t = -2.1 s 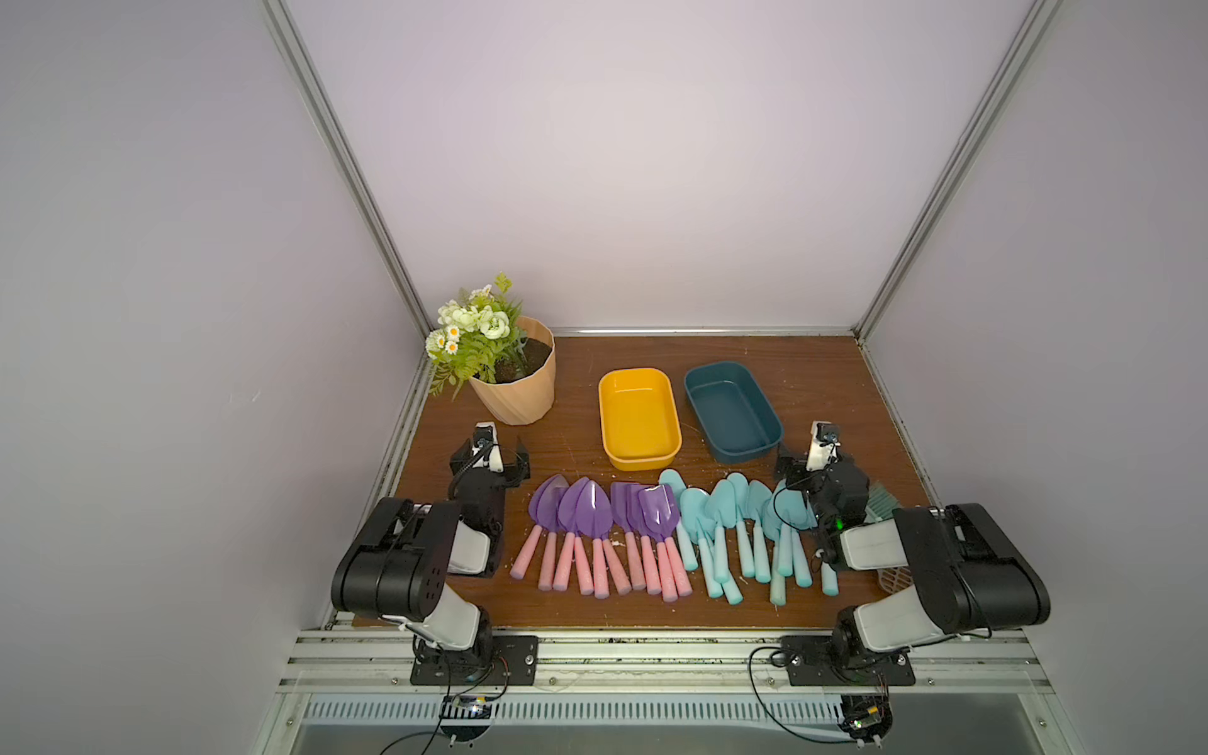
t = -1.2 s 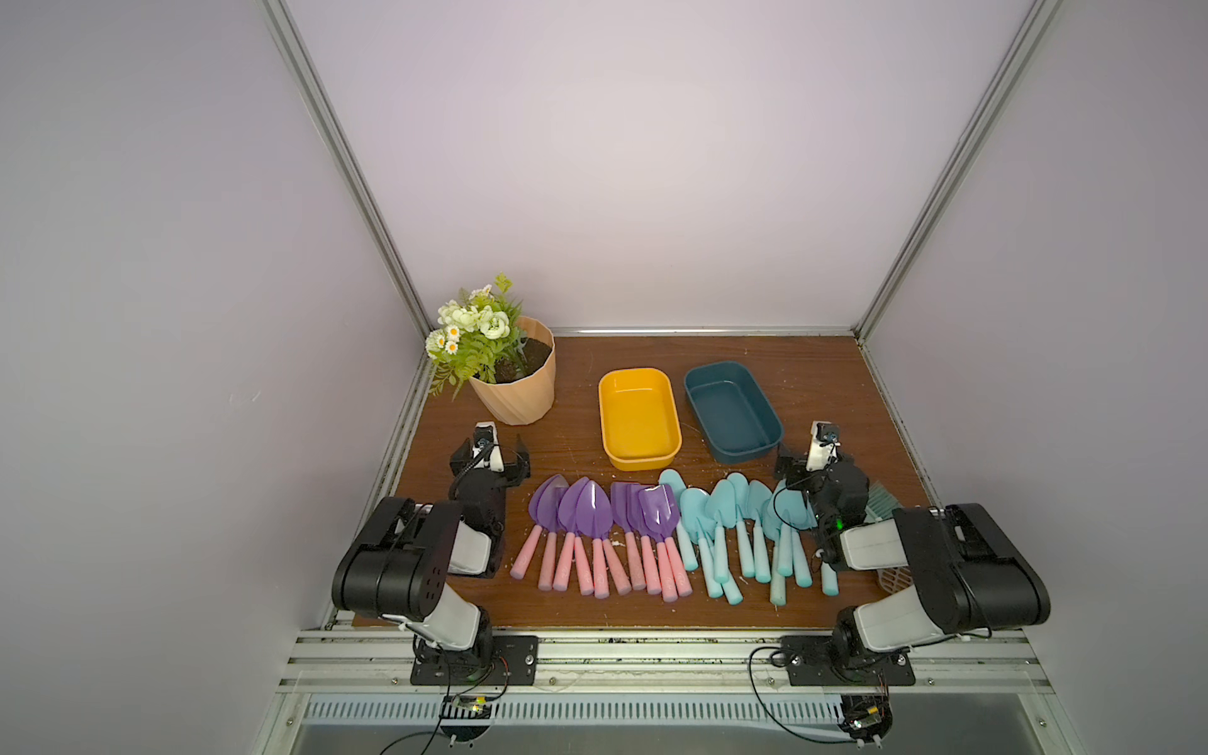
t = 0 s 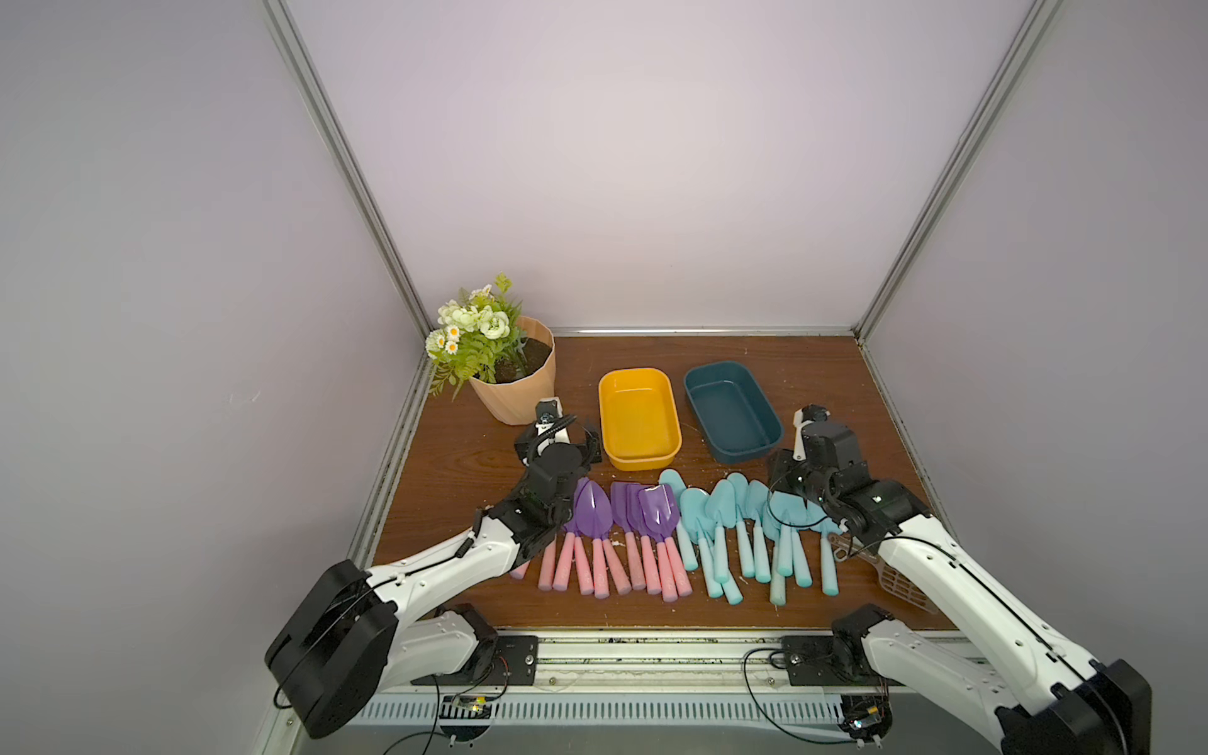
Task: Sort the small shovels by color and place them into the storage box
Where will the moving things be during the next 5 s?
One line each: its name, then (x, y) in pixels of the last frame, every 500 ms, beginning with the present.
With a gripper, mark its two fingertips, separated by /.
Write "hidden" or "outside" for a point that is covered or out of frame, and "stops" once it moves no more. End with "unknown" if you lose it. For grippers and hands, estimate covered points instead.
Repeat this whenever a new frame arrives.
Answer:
light blue pointed shovel: (723, 528) (723, 528) (721, 526) (714, 503) (710, 435) (719, 393) (713, 401) (712, 409) stops
robot's left gripper: (537, 425)/(586, 419) (570, 428)/(616, 424) (570, 430)/(615, 424) (571, 432)/(617, 427) (572, 438)/(617, 433) (568, 443)/(613, 436) (561, 448)/(607, 441) (558, 456)/(604, 449) (546, 480)/(593, 474) (548, 522)/(596, 521) (549, 556)/(585, 556)
robot's right gripper: (764, 459)/(779, 462) (708, 553)/(725, 554) (708, 559)/(724, 560) (716, 551)/(727, 551) (695, 447)/(706, 447) (715, 418)/(725, 416) (712, 423)/(721, 421) (709, 433)/(719, 431) (705, 425)/(731, 423) (718, 404)/(739, 407) (718, 419)/(737, 422)

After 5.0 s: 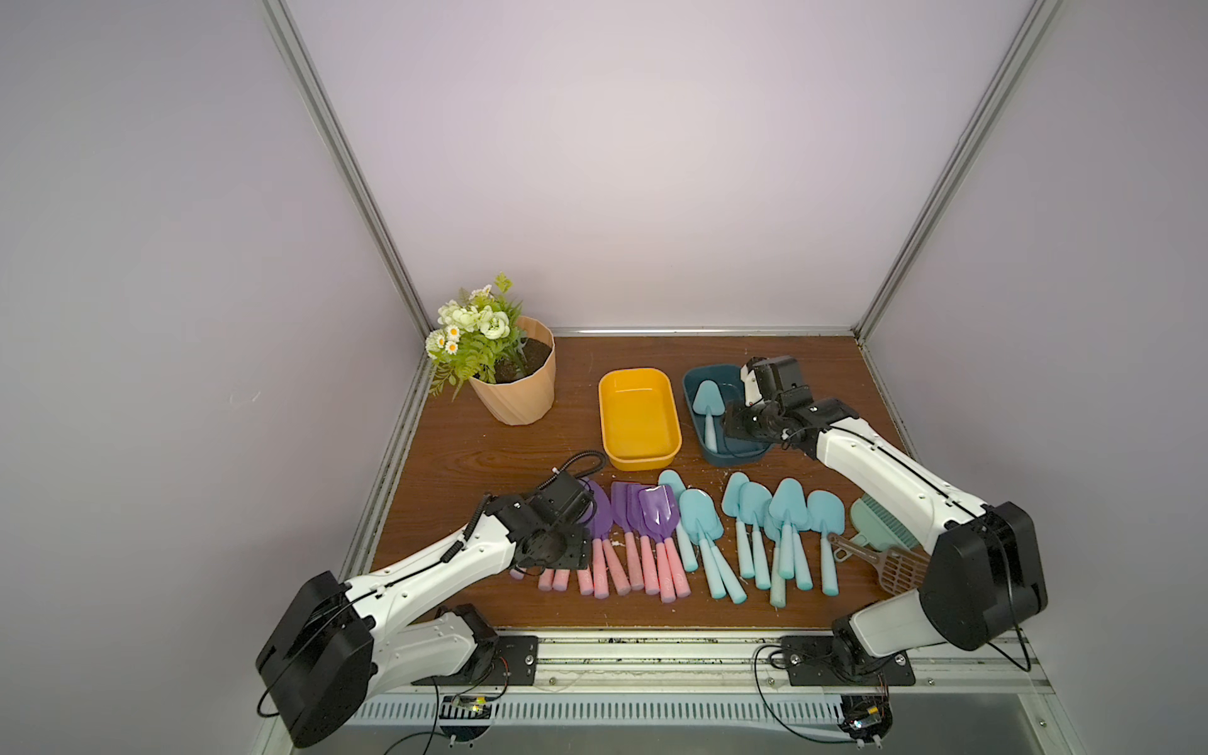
purple shovel with pink handle: (570, 532) (574, 526) (578, 519) (581, 515) (581, 525) (583, 530) (585, 528) (585, 529) (587, 530) (619, 469) (656, 411)
square purple shovel with pink handle: (578, 540) (582, 540) (586, 540) (590, 542) (593, 551) (595, 557) stops
robot's left gripper: (550, 554)/(587, 554) (557, 566)/(577, 567) (569, 549)/(580, 549) (567, 553)/(578, 554) (566, 566)/(579, 567) (563, 561)/(589, 563) (570, 548)/(595, 550) (579, 554)/(597, 556) (580, 560)/(590, 561) (600, 500)/(611, 502) (657, 427)/(667, 427)

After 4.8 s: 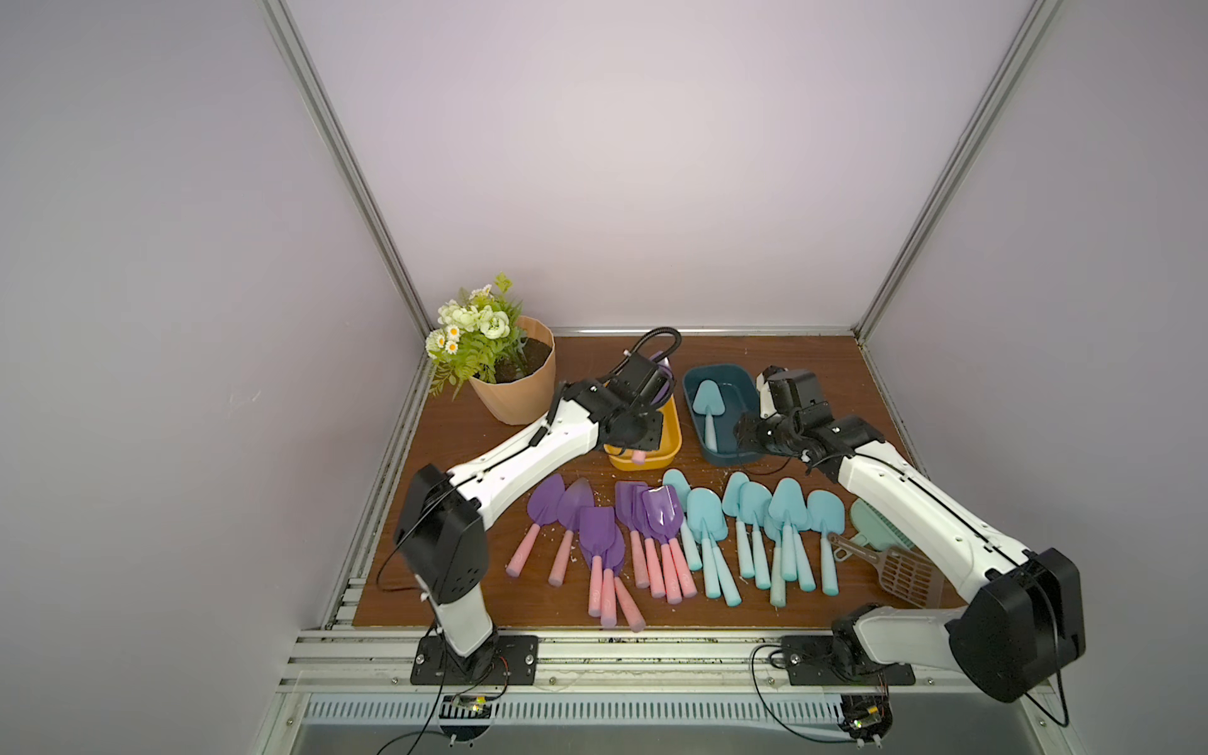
light blue pointed shovel: (787, 527) (787, 527) (787, 527) (787, 527) (787, 527) (785, 528) (783, 530) (784, 520) (761, 445) (729, 408) (725, 412)
robot's left gripper: (639, 437)/(650, 438) (658, 437)/(667, 435) (665, 448)/(674, 445) (653, 436)/(680, 429) (636, 441)/(666, 438) (634, 442)/(665, 438) (633, 440)/(664, 437) (631, 440)/(662, 436) (628, 440)/(659, 436) (608, 440)/(640, 435) (591, 478)/(623, 477)
robot's right gripper: (731, 429)/(750, 431) (745, 425)/(766, 428) (752, 431)/(774, 434) (751, 448)/(773, 451) (766, 517)/(785, 523) (771, 539)/(789, 546) (773, 546)/(787, 551) (775, 542)/(785, 546) (762, 457)/(772, 460) (717, 403)/(725, 404) (721, 420)/(730, 421)

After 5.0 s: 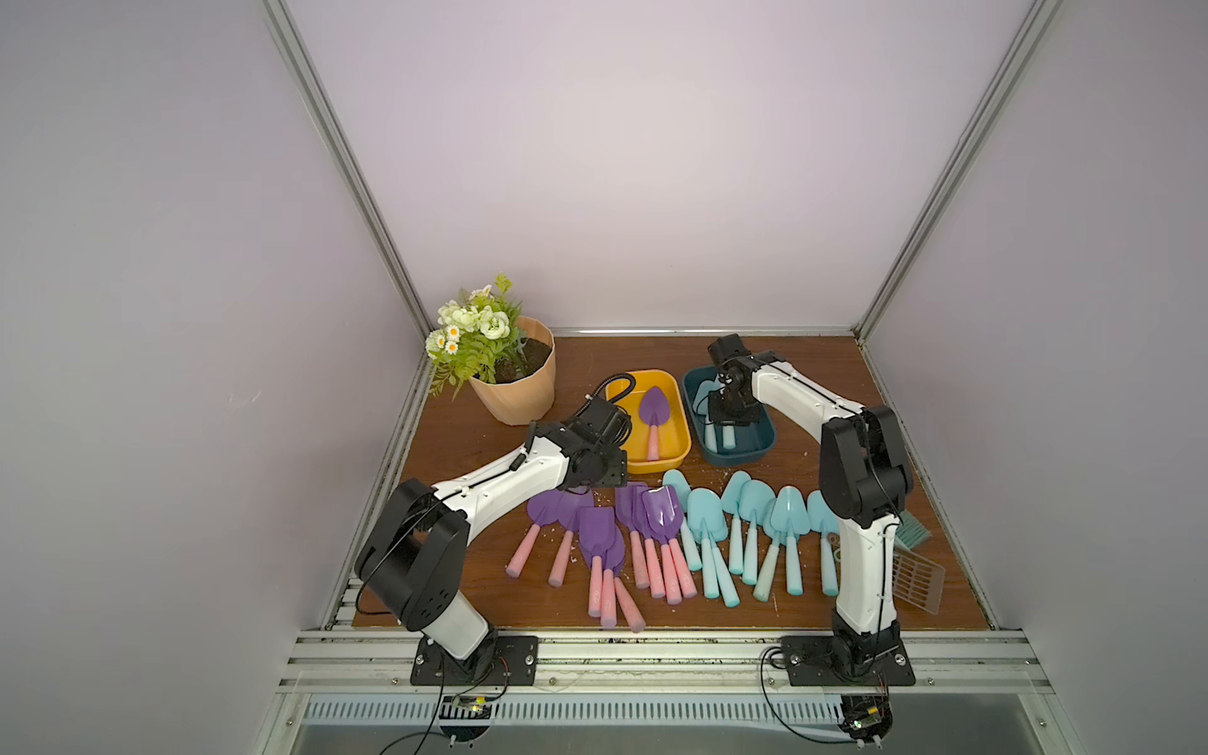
purple shovel with pink handle: (568, 530) (568, 530) (568, 530) (568, 530) (572, 514) (618, 409) (640, 409) (640, 414) (640, 421) stops
robot's left gripper: (592, 474)/(624, 473) (584, 501)/(616, 500) (553, 544)/(586, 541) (550, 568)/(569, 566) (560, 553)/(572, 552) (608, 443)/(620, 442) (631, 437)/(642, 437) (635, 439)/(645, 439) (631, 445)/(654, 443) (642, 408)/(668, 405) (640, 423)/(667, 421)
robot's right gripper: (721, 420)/(730, 420) (718, 425)/(736, 426) (719, 427)/(737, 428) (721, 430)/(739, 432) (722, 431)/(739, 434) (726, 425)/(744, 427) (735, 432)/(753, 434) (740, 449)/(758, 452) (744, 457)/(763, 461) (766, 522)/(784, 528) (774, 559)/(791, 567)

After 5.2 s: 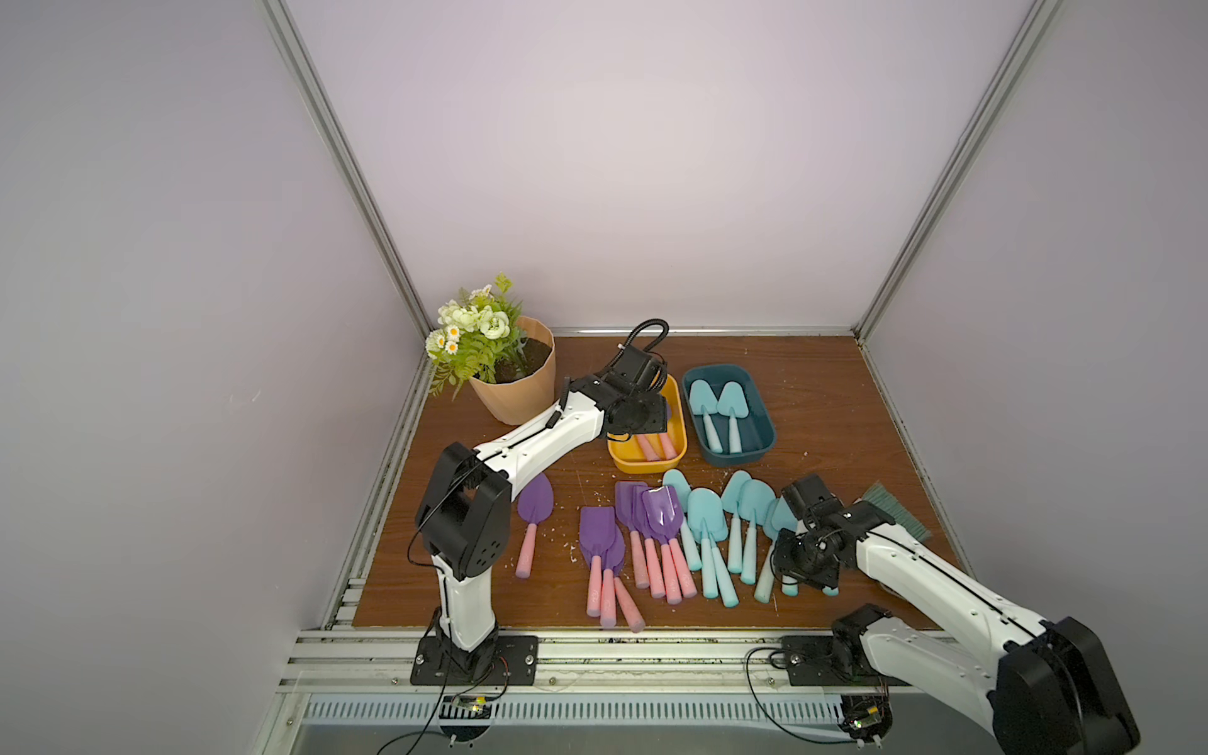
light blue rounded shovel: (791, 542) (793, 513) (741, 417) (716, 402) (722, 413) stops
purple shovel with pink handle: (532, 523) (532, 523) (532, 523) (532, 523) (532, 523) (532, 523) (532, 523) (534, 523) (549, 505) (606, 392) (658, 411)
robot's left gripper: (640, 423)/(667, 420) (639, 422)/(666, 420) (623, 448)/(651, 445) (608, 449)/(636, 444) (590, 465)/(619, 459) (564, 486)/(595, 480) (524, 537)/(557, 529) (523, 565)/(551, 559) (538, 559)/(551, 557) (623, 433)/(635, 431) (662, 438)/(672, 435)
robot's right gripper: (777, 568)/(792, 575) (783, 535)/(794, 540) (737, 430)/(747, 432) (714, 425)/(724, 425) (722, 433)/(733, 433) (721, 422)/(739, 423) (726, 430)/(745, 432) (726, 425)/(745, 428) (728, 422)/(745, 425) (730, 423)/(748, 427) (744, 431)/(763, 434)

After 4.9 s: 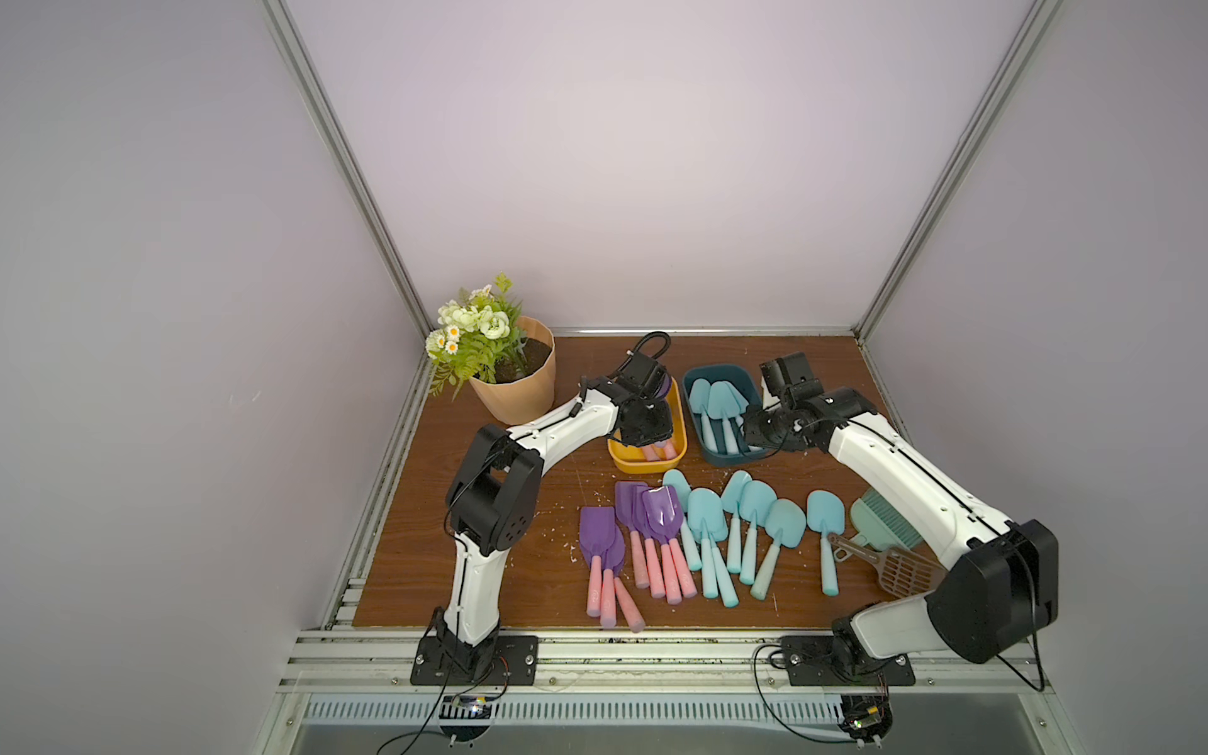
light blue rounded shovel: (776, 547) (776, 547) (776, 547) (776, 547) (778, 549) (768, 513) (733, 417) (715, 410) (717, 420) stops
robot's left gripper: (662, 438)/(672, 435) (659, 452)/(668, 448) (653, 446)/(673, 438) (643, 437)/(666, 433) (638, 446)/(661, 442) (636, 449)/(660, 445) (618, 455)/(643, 450) (583, 467)/(608, 459) (573, 500)/(600, 494) (580, 551)/(606, 548) (578, 571)/(602, 568)
robot's right gripper: (743, 429)/(762, 433) (747, 434)/(766, 438) (756, 466)/(775, 472) (766, 553)/(785, 563) (759, 567)/(772, 574) (777, 525)/(787, 530) (733, 408)/(742, 409) (713, 424)/(721, 424) (710, 431)/(728, 431) (716, 410)/(737, 411) (718, 420)/(738, 421)

